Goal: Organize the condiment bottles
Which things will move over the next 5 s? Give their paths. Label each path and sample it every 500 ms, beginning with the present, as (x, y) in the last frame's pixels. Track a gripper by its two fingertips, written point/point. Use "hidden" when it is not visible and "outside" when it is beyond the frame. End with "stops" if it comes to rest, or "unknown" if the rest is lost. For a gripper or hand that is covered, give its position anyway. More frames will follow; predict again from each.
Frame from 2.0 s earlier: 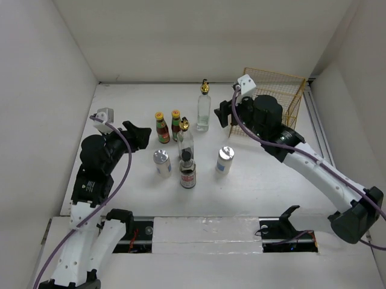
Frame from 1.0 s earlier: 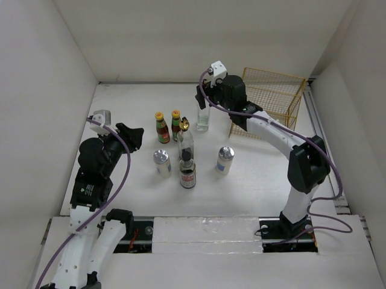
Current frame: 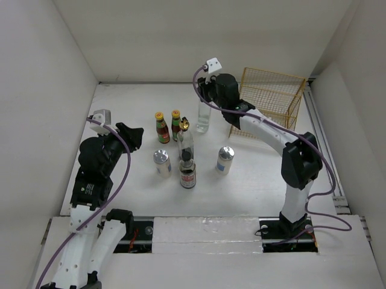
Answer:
clear glass bottle with gold spout: (204, 109) (226, 82) (258, 62) (267, 58) (263, 56) (260, 59) (254, 76) (253, 83) stops
robot's left gripper: (133, 129)/(142, 128) (133, 129)/(142, 128) (135, 129)/(144, 128) (134, 129)/(143, 127) (134, 129)/(143, 127) (133, 129)/(142, 127) (132, 128)/(141, 127) (132, 128)/(141, 127) (129, 129)/(140, 126) (128, 128)/(134, 127) (127, 129)/(135, 127)
robot's right gripper: (197, 88)/(204, 85) (237, 29)/(247, 27) (275, 7)/(285, 6) (266, 18)/(275, 18) (261, 15)/(270, 14) (254, 26)/(262, 24) (245, 56)/(252, 54) (247, 59)/(258, 57) (256, 45)/(269, 42) (203, 112)/(208, 107) (183, 171)/(188, 148)

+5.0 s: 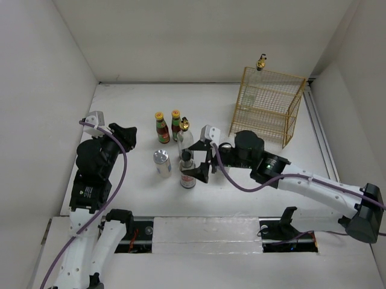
red-label bottle with black cap: (188, 171) (188, 171) (191, 172) (221, 131) (277, 88) (282, 71) (277, 72) (269, 93) (266, 95) stops
robot's right gripper: (183, 171)/(188, 148) (174, 166)/(179, 150) (180, 163)/(184, 155) (217, 109)/(224, 103) (279, 54)/(289, 53) (286, 40)/(295, 40) (280, 43)/(289, 43) (270, 73)/(278, 74) (271, 69)/(284, 70) (287, 51)/(289, 52) (196, 120)/(209, 106)

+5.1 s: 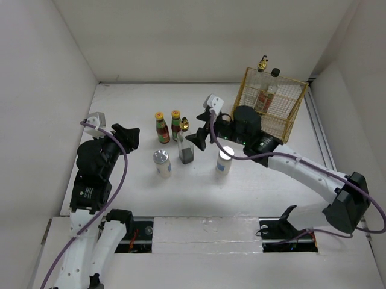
gold-spout bottle with dark contents: (186, 143) (186, 143) (190, 139) (250, 96) (291, 85) (302, 73) (294, 81) (286, 92) (283, 96) stops
robot's right gripper: (186, 135)/(197, 117) (174, 134)/(182, 123) (178, 125)/(184, 120) (248, 67)/(258, 64) (297, 50)/(307, 50) (303, 38)/(313, 38) (297, 48)/(306, 48) (287, 75)/(294, 75) (284, 70)/(300, 71) (234, 94)/(241, 92) (217, 150)/(236, 142)

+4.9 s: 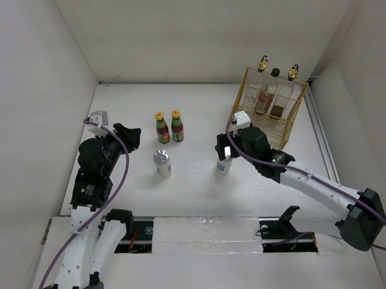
white shaker with silver lid: (224, 161) (226, 156) (241, 123) (259, 94) (249, 101) (244, 106) (245, 105) (245, 105) (245, 105) hidden (245, 105)
sauce bottle with yellow cap: (177, 126) (177, 126) (177, 126) (177, 126) (177, 126) (177, 126) (177, 126) (177, 126) (182, 123) (224, 106) (275, 95)
robot's right gripper: (216, 146)/(235, 138) (216, 153)/(229, 148) (241, 107)/(256, 104) (253, 82)/(267, 81) (243, 85)/(257, 83) (236, 97)/(253, 95) (228, 82)/(231, 81) (173, 126)/(186, 115) (172, 119)/(178, 114) (219, 91)/(228, 87) (277, 81)/(287, 81)

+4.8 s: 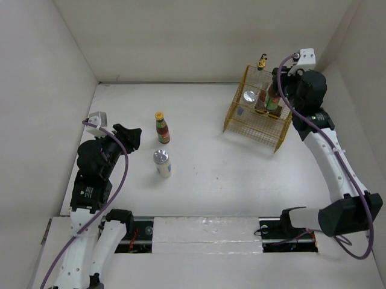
sauce bottle with yellow cap: (274, 94) (277, 98) (262, 106) (259, 110) hidden (259, 110) stops
sauce bottle with yellow cap: (162, 128) (162, 128) (162, 128) (162, 128) (162, 128) (162, 128) (162, 128) (187, 114) (235, 105) (245, 107) (243, 116)
robot's right gripper: (274, 76)/(284, 75) (277, 82)/(286, 82) (261, 93)/(270, 92) (255, 98)/(268, 97) (231, 92)/(231, 92) (156, 134)/(170, 120) (153, 122)/(159, 117) (174, 109)/(181, 104) (236, 87)/(246, 85) (241, 90)/(250, 89) (237, 105)/(246, 103)

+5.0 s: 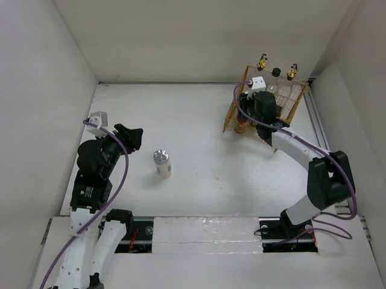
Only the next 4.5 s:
white shaker with silver lid: (162, 164) (162, 164) (162, 164) (162, 164) (162, 164) (194, 150) (270, 115) (271, 117) (267, 124) (267, 126)
robot's left gripper: (130, 130)/(141, 129) (130, 130)/(141, 129) (132, 130)/(139, 129) (130, 130)/(140, 128) (129, 130)/(140, 128) (125, 131)/(146, 128) stops
robot's right gripper: (237, 105)/(246, 103) (236, 96)/(254, 93) (193, 120)/(204, 112) (165, 174)/(174, 155) (155, 165)/(162, 154) (182, 142)/(194, 132) (263, 107)/(279, 107) (266, 110)/(280, 111) (258, 119)/(273, 120) (265, 104)/(288, 105)

